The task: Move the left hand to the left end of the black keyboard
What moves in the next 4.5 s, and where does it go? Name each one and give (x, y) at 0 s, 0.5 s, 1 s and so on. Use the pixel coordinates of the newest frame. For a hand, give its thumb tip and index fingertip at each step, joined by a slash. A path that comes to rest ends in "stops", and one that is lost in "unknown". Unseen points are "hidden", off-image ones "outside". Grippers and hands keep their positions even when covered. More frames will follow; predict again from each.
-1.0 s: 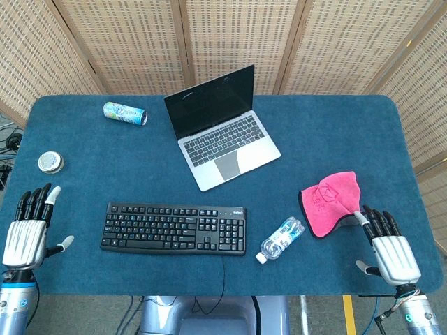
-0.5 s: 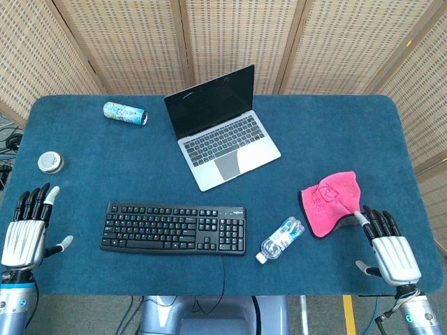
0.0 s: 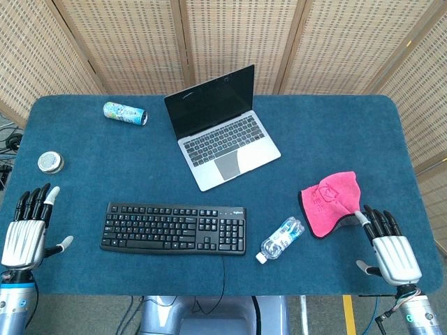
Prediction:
left robot hand: (71, 237)/(57, 188) (72, 232)/(63, 189) (69, 242)/(79, 210) (71, 250)/(88, 224) (78, 251)/(94, 228) (86, 248)/(102, 228) (92, 248)/(107, 228) (95, 248)/(109, 228) (95, 245)/(107, 220) (89, 239)/(87, 194)

